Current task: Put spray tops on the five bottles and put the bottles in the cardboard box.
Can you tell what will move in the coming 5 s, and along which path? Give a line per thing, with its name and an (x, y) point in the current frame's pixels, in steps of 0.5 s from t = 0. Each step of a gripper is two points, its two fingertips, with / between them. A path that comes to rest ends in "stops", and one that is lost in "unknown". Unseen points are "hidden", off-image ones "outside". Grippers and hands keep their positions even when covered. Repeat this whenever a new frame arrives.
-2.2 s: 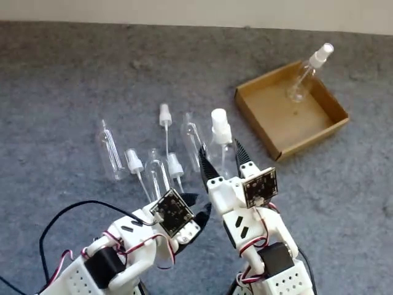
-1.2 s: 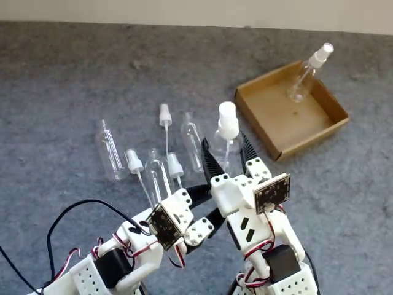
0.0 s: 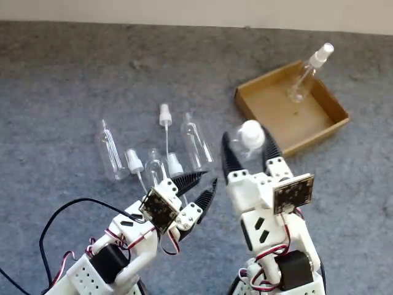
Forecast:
clear bottle with white spray top: (247, 145) (277, 132) (281, 106) (277, 86) (272, 76) (269, 77) stops
left gripper: (208, 171)/(217, 177) (199, 167)/(209, 171) (196, 163)/(205, 168) stops
right gripper: (225, 132)/(261, 125) (257, 117)/(293, 117) (262, 96)/(297, 99) (260, 81)/(291, 83) (259, 74)/(286, 75) (256, 75)/(283, 76) (255, 77)/(281, 77) (255, 74)/(282, 76) (255, 74)/(284, 75) (255, 74)/(287, 75) (258, 73)/(289, 75)

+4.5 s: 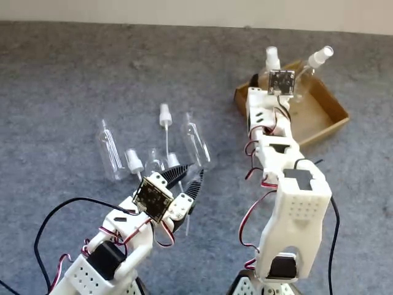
clear plastic bottle: (196, 143) (196, 143) (196, 143) (196, 143) (196, 143) (196, 143) (196, 143) (196, 143) (196, 143) (194, 140) (193, 130)
left gripper: (195, 163)/(204, 168) (195, 163)/(204, 168) (195, 163)/(204, 168) (192, 162)/(201, 166) (166, 150)/(177, 152) (113, 130)/(127, 129) (101, 126)/(113, 125) (94, 127)/(104, 124) stops
right gripper: (255, 74)/(287, 75) (258, 73)/(289, 75) (260, 69)/(291, 72) (264, 60)/(298, 63) (259, 72)/(295, 72) (209, 115)/(244, 105) (194, 135)/(223, 123) (185, 139)/(211, 129) (184, 143)/(207, 135) (183, 142)/(204, 135) (183, 131)/(202, 125)

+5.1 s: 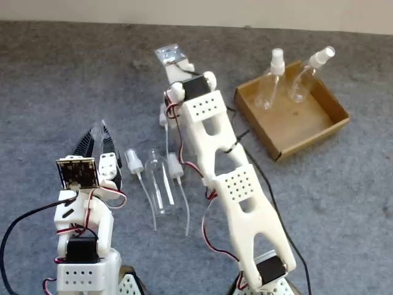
clear plastic bottle: (193, 128) (197, 93) (201, 59) (237, 91) (270, 134) (270, 172) (240, 160) (227, 156) (222, 156) (221, 158) (228, 159)
left gripper: (94, 127)/(104, 124) (96, 127)/(106, 124) (98, 127)/(107, 125) (101, 127)/(111, 125) (111, 130)/(123, 129) (120, 133)/(131, 133) (122, 140)/(132, 141) (116, 141)/(125, 143) (115, 141)/(124, 145) (125, 142)/(135, 146) (135, 129)/(147, 132)
right gripper: (182, 128)/(201, 123) (183, 93)/(209, 86) (183, 58)/(216, 49) (209, 87)/(256, 73) (237, 128)/(290, 115) (241, 163)/(289, 152) (218, 155)/(256, 144) (208, 151)/(241, 141) (204, 149)/(235, 139) (203, 151)/(233, 142) (211, 151)/(241, 143)

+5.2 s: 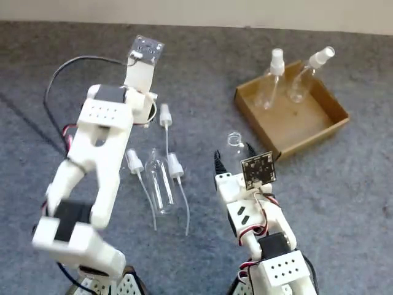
clear plastic bottle: (233, 157) (233, 157) (233, 157) (233, 157) (233, 157) (233, 157) (233, 157) (232, 157) (226, 158) (220, 159) (215, 159)
white spray top with tube: (166, 124) (166, 124) (166, 124) (165, 124) (164, 125) (164, 114) (164, 97) (166, 84) (173, 90) (181, 96) (190, 100)
left gripper: (138, 120)/(151, 122) (150, 112)/(166, 114) (157, 114)/(177, 115) (158, 117)/(177, 118) (158, 117)/(172, 118) (158, 104)/(170, 105) (158, 81)/(170, 82) (159, 64)/(172, 66) (168, 70)/(182, 74) (176, 76)/(191, 82) (186, 80)/(203, 88)
right gripper: (217, 149)/(246, 143) (217, 149)/(246, 143) (217, 149)/(246, 143) (217, 149)/(246, 143) (217, 149)/(246, 143) (217, 149)/(246, 143) (217, 149)/(246, 143) (215, 150)/(245, 142) (209, 151)/(238, 142) (202, 152)/(231, 142) (197, 153)/(226, 141)

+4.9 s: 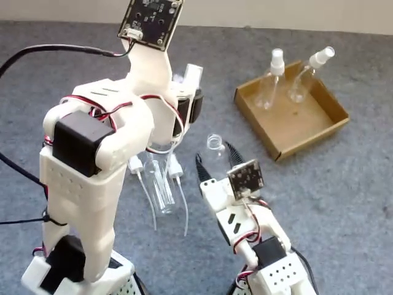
white spray top with tube: (187, 101) (203, 95) (220, 90) (204, 57) (209, 64) (211, 61) (214, 65) (215, 74) (216, 83) (217, 92) (221, 110)
left gripper: (182, 81)/(199, 88) (198, 76)/(217, 85) (214, 71)/(235, 82) (193, 43)/(214, 52) (199, 49)/(219, 58) (201, 46)/(220, 55) (202, 49)/(223, 60) (204, 58)/(224, 68) (206, 68)/(225, 77) (208, 77)/(227, 86) (213, 98)/(231, 106)

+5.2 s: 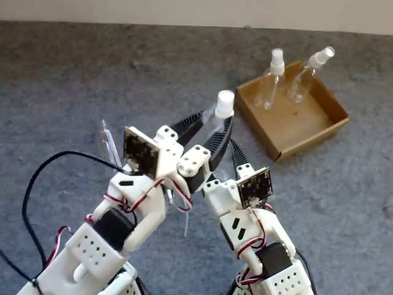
white spray top with tube: (223, 117) (217, 134) (218, 135) (218, 134) (217, 135) (215, 139) stops
left gripper: (216, 107)/(233, 115) (209, 127)/(226, 134) (210, 128)/(227, 136) (209, 128)/(227, 136) (206, 129)/(224, 137) (202, 135)/(218, 142) (204, 134)/(226, 144) (208, 128)/(234, 141) (210, 119)/(235, 135) (204, 125)/(230, 141) (189, 141)/(214, 159)

